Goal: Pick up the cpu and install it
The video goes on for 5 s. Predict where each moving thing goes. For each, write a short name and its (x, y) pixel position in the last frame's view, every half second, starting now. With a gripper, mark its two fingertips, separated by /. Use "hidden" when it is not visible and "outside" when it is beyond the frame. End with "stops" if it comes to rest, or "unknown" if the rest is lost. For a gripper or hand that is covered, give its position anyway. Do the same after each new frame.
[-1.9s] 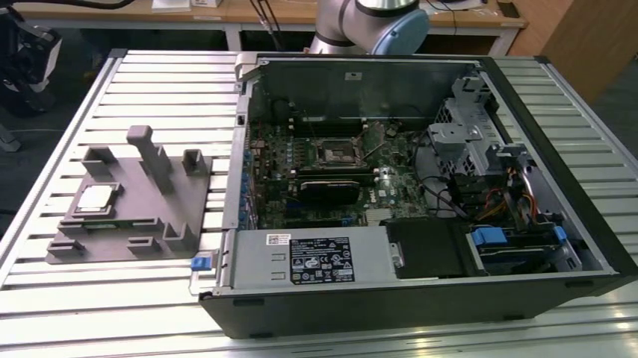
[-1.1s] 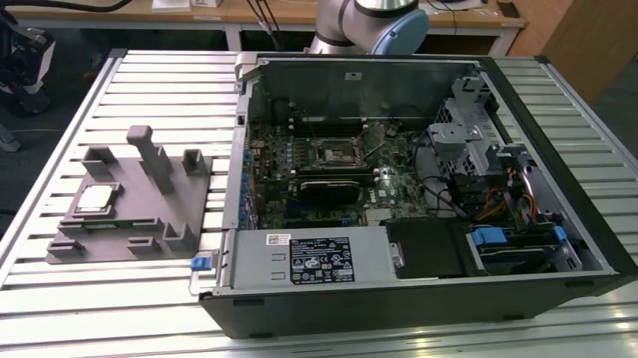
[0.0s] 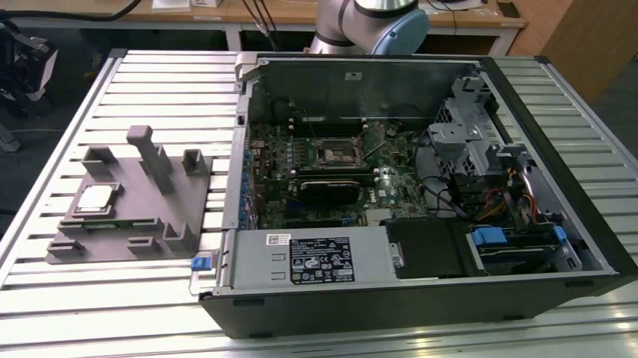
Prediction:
gripper: (51, 121)/(50, 121) (51, 123)/(51, 123) (53, 126)/(53, 126) (55, 128)/(54, 128) (57, 132)/(56, 132) (66, 138)/(53, 137) (74, 143)/(49, 142) (82, 146)/(44, 146) (87, 150)/(43, 149) (89, 153)/(46, 152) (91, 156)/(48, 154)

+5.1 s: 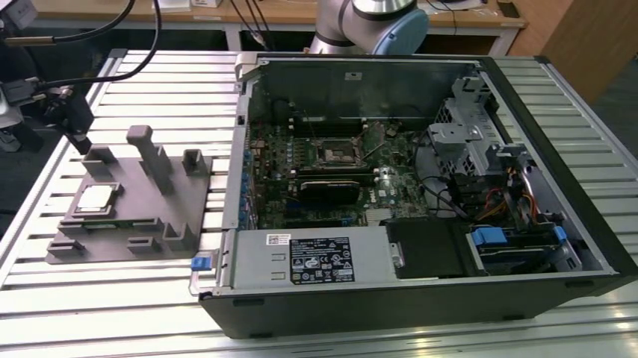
gripper: (91, 156)/(48, 155) (92, 157)/(50, 156) (94, 159)/(51, 158) (95, 161)/(53, 160) (98, 165)/(56, 164) (101, 169)/(60, 168) (103, 171)/(62, 171) (105, 174)/(64, 175) (107, 178)/(67, 179) (110, 183)/(69, 184) (111, 187)/(72, 187)

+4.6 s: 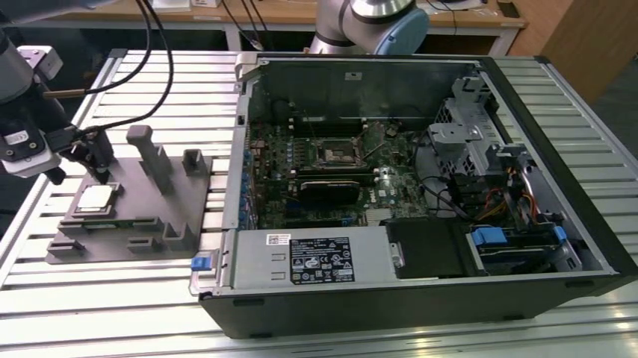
gripper: (110, 184)/(70, 185) (112, 187)/(72, 188) (114, 189)/(74, 190) (116, 192)/(77, 193) (116, 194)/(78, 195) (117, 196)/(79, 197) (118, 198)/(80, 198) (119, 199)/(81, 200) (120, 199)/(81, 200) stops

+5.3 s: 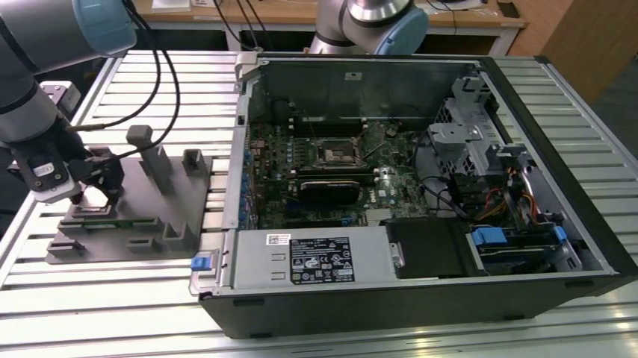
silver square CPU: (96, 198) (96, 198) (96, 198) (96, 198) (95, 198) (95, 197) (93, 194) (90, 190) (87, 186) (85, 184) (83, 183)
gripper: (122, 202)/(85, 203) (120, 202)/(87, 202) (119, 201)/(86, 202) (119, 201)/(86, 202) (117, 202)/(89, 202) (115, 201)/(88, 201) (113, 197)/(86, 198) (110, 194)/(83, 194) (109, 191)/(81, 192) stops

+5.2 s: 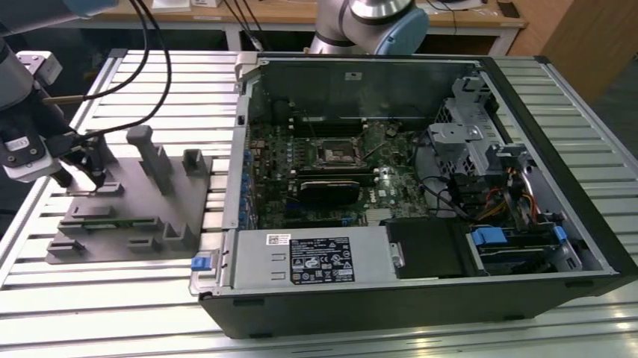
silver square CPU: (82, 182) (80, 180) (79, 179) (78, 178) (77, 176) (77, 175) (75, 173) (73, 171) (72, 169) stops
gripper: (105, 187)/(77, 187) (104, 185)/(75, 185) (103, 183)/(74, 184) (103, 183)/(74, 183) (102, 182)/(73, 182) (101, 180)/(72, 181) (99, 177)/(69, 178) (97, 175)/(67, 176) stops

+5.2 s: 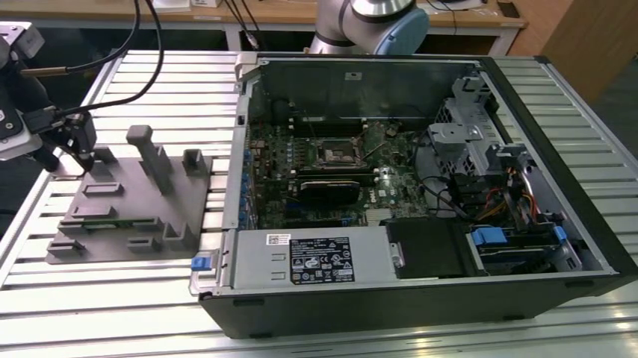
silver square CPU: (70, 166) (69, 165) (68, 164) (67, 162) (66, 161) (64, 159) (63, 158) (61, 157) (60, 155) stops
gripper: (94, 172)/(64, 172) (93, 170)/(63, 171) (92, 169)/(62, 170) (91, 168)/(61, 169) (90, 167)/(60, 167) (89, 166)/(59, 166) (88, 164)/(57, 165) (87, 163)/(56, 164) (86, 162)/(55, 162) (85, 160)/(53, 161) (83, 158)/(51, 158)

